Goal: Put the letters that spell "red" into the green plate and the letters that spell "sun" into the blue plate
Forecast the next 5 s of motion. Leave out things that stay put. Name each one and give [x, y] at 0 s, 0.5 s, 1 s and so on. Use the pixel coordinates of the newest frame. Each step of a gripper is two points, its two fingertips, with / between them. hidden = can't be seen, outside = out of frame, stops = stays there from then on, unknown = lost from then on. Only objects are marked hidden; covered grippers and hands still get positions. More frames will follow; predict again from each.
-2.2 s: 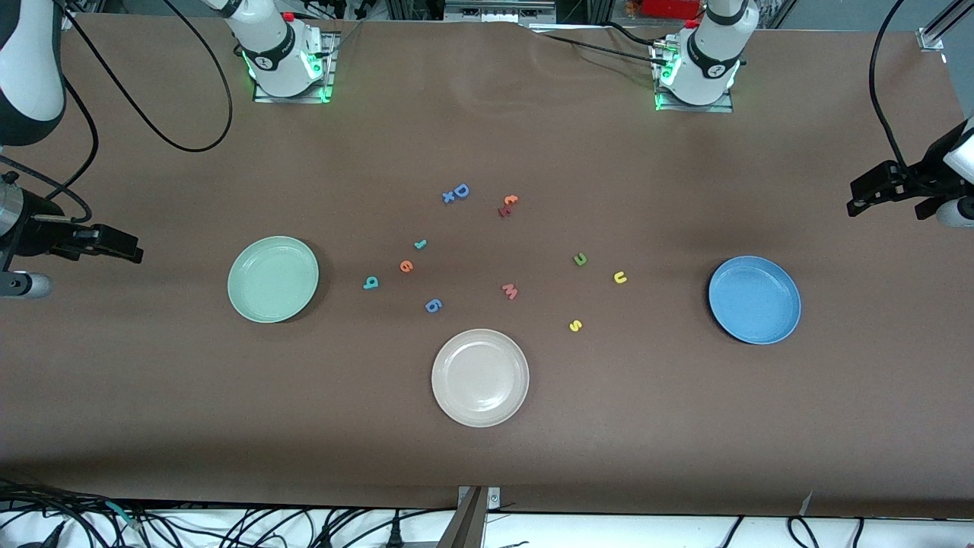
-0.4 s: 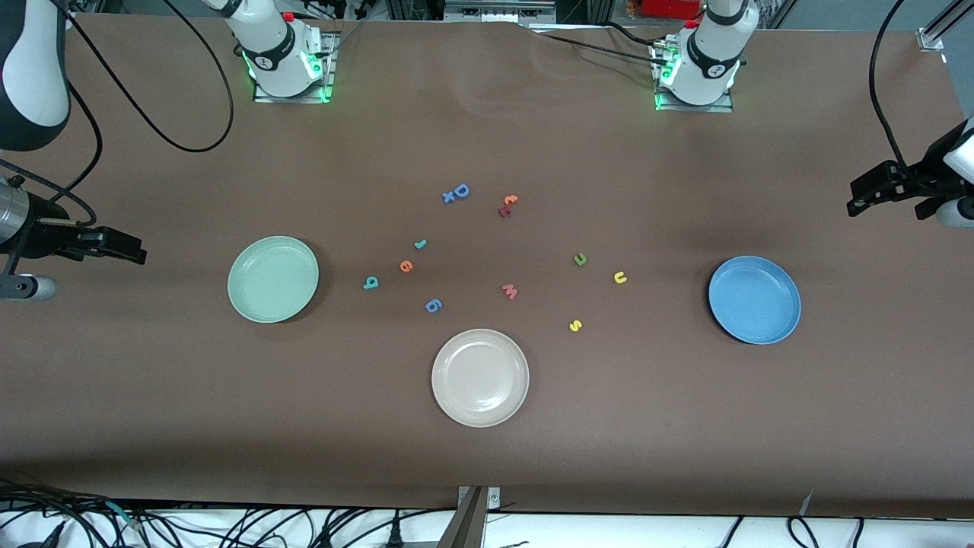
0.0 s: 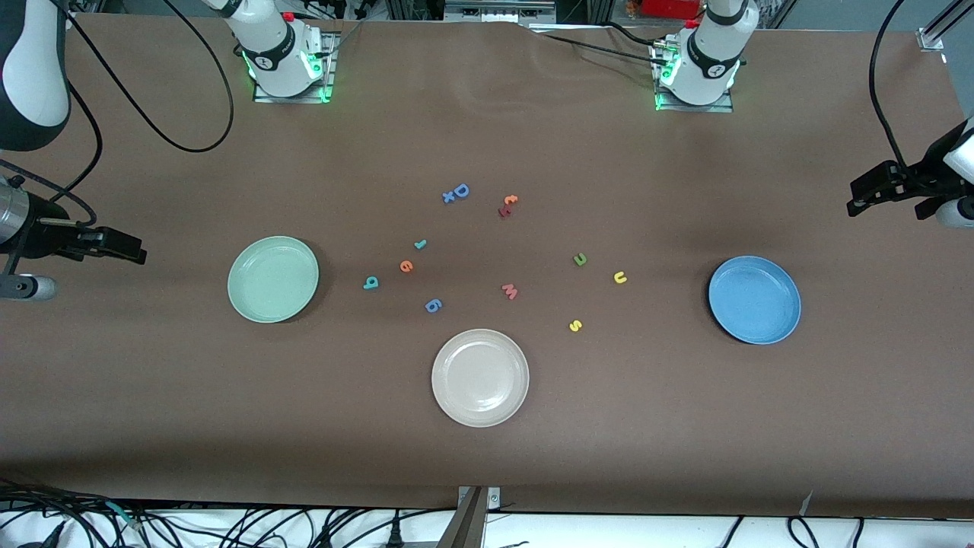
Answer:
robot's left gripper: [851, 210]/[914, 213] [851, 210]/[914, 212] [851, 209]/[914, 211] [840, 199]/[901, 203] [793, 206]/[849, 214] [742, 232]/[795, 244] [703, 278]/[753, 288] [669, 300]/[714, 308] [651, 303]/[694, 307] [641, 304]/[683, 306] [626, 295]/[666, 294]
robot's right gripper: [87, 256]/[143, 259] [115, 255]/[169, 262] [231, 265]/[279, 280] [327, 282]/[371, 294] [347, 302]/[388, 312] [346, 300]/[385, 311] [346, 298]/[383, 308] [346, 283]/[382, 294] [350, 282]/[383, 293] stops

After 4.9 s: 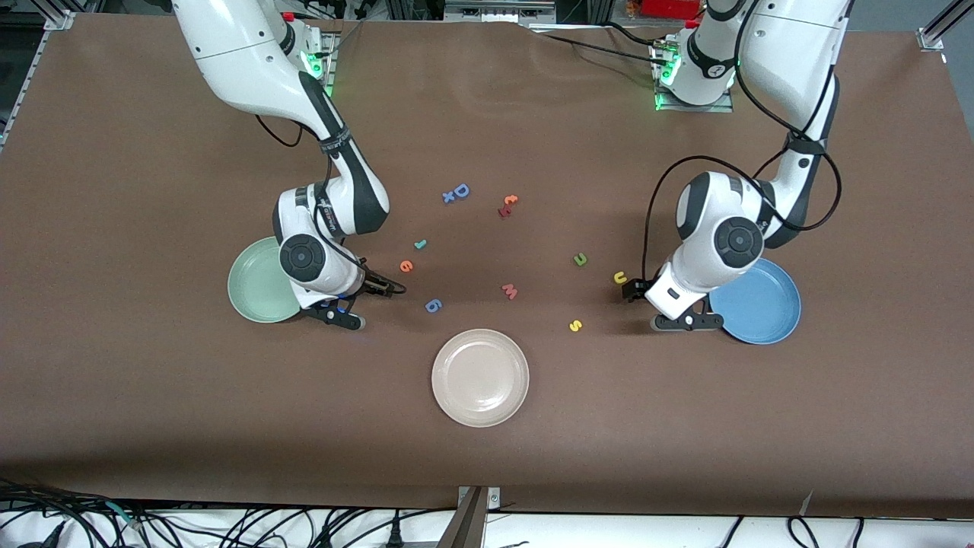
robot's left gripper: [631, 298]/[671, 297] [620, 292]/[659, 289] [614, 288]/[652, 284] [613, 282]/[650, 277] [611, 279]/[648, 274] [610, 279]/[647, 274] [609, 279]/[646, 274] [610, 280]/[639, 276] [612, 281]/[631, 277] [611, 279]/[622, 277] [612, 280]/[623, 278]
robot's right gripper: [355, 282]/[384, 291] [365, 286]/[376, 289] [366, 287]/[369, 288] [356, 282]/[367, 286] [352, 277]/[376, 285] [357, 272]/[380, 279] [360, 271]/[381, 277] [367, 274]/[378, 277] [363, 273]/[373, 276] [289, 272]/[300, 274] [230, 284]/[241, 285]

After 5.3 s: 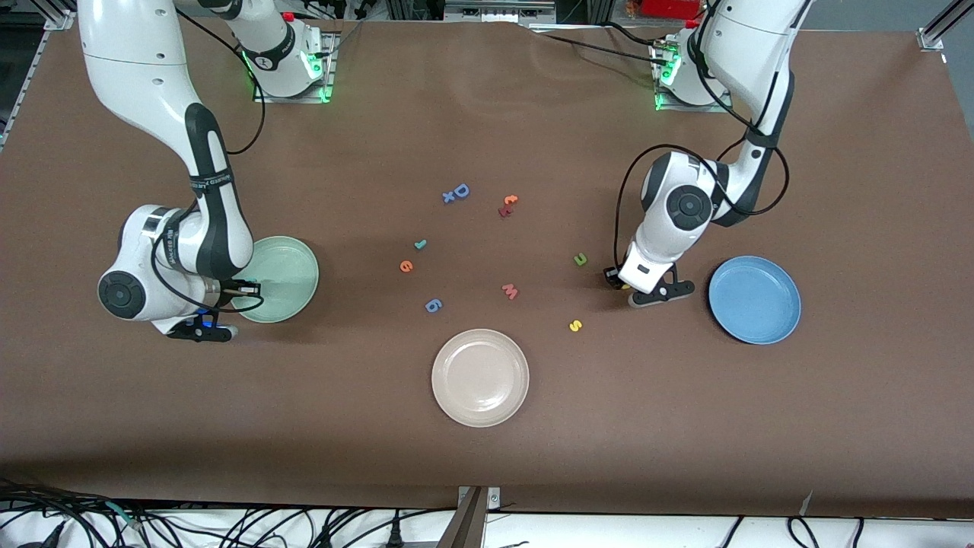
yellow letter u: [626, 285] hidden hidden hidden hidden [738, 288] hidden hidden hidden [738, 288] [738, 288]
robot's left gripper: [617, 285]/[628, 283] [661, 301]/[673, 300] [701, 294]/[713, 295] [744, 290]/[756, 292] [742, 279]/[765, 283] [728, 278]/[767, 285] [695, 283]/[734, 293] [645, 294]/[685, 299] [628, 316]/[667, 310] [602, 325]/[640, 313] [576, 331]/[613, 317]
robot's right gripper: [244, 286]/[255, 287] [236, 286]/[264, 288] [266, 278]/[305, 285] [339, 262]/[375, 275] [378, 265]/[410, 280] [383, 264]/[413, 279] [390, 264]/[416, 276] [393, 266]/[413, 276] [399, 266]/[419, 275] stops

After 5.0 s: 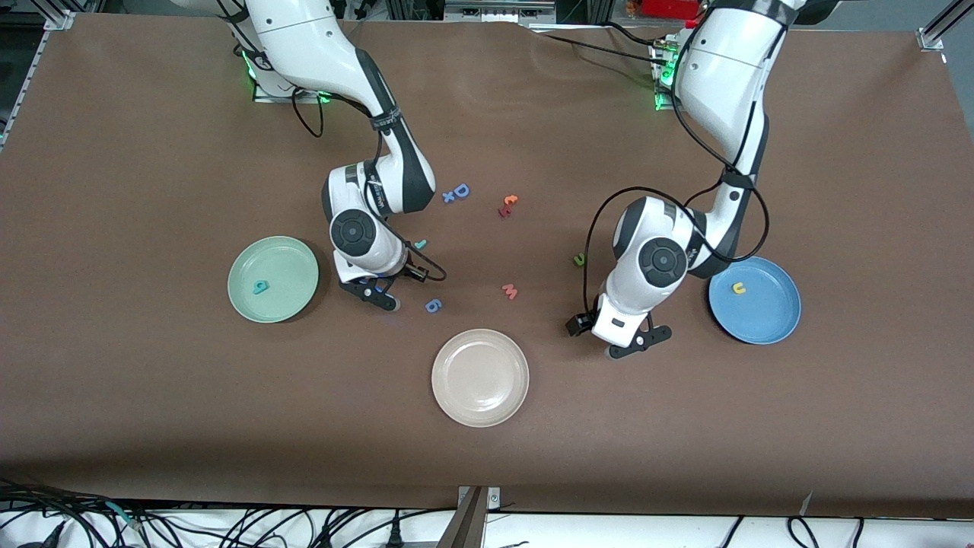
robot's left gripper: [577, 330]/[614, 317] [569, 330]/[603, 316] [565, 330]/[598, 314] [572, 329]/[589, 320] [574, 329]/[587, 321] [575, 328]/[585, 322] [575, 328]/[585, 323] [596, 328]/[608, 324] [625, 320]/[637, 319] [674, 306]/[687, 307] [703, 288]/[716, 290]
robot's right gripper: [402, 268]/[413, 273] [320, 266]/[332, 270] [274, 278]/[286, 280] [272, 277]/[298, 280] [327, 254]/[360, 264] [377, 243]/[408, 257] [399, 244]/[427, 259] [408, 240]/[434, 255] stops

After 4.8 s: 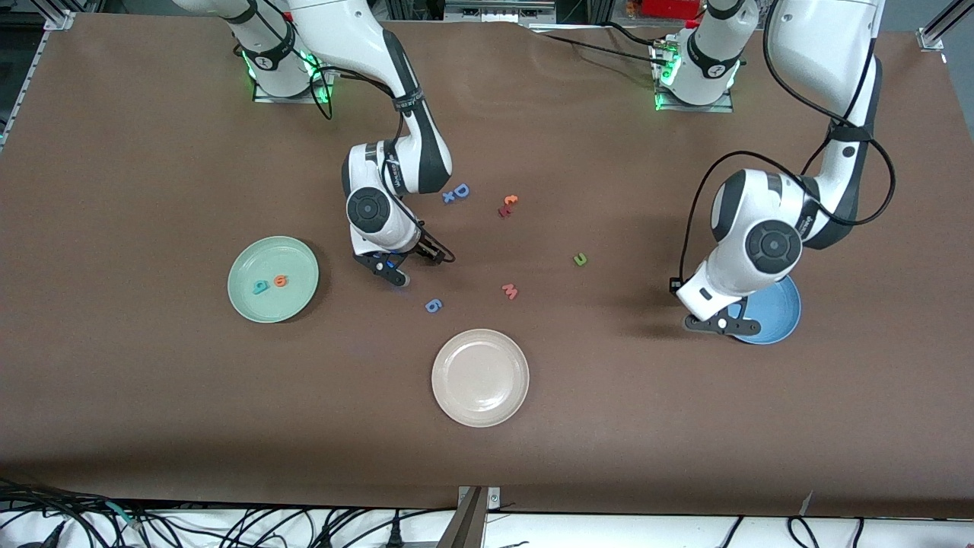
robot's left gripper: [686, 296]/[699, 298] [730, 284]/[742, 286] [754, 278]/[766, 281] [742, 278]/[773, 286] [710, 276]/[749, 286] [651, 277]/[689, 279] [606, 267]/[644, 259] [589, 268]/[624, 255] [575, 271]/[609, 256] [571, 269]/[604, 254] [564, 265]/[597, 249]

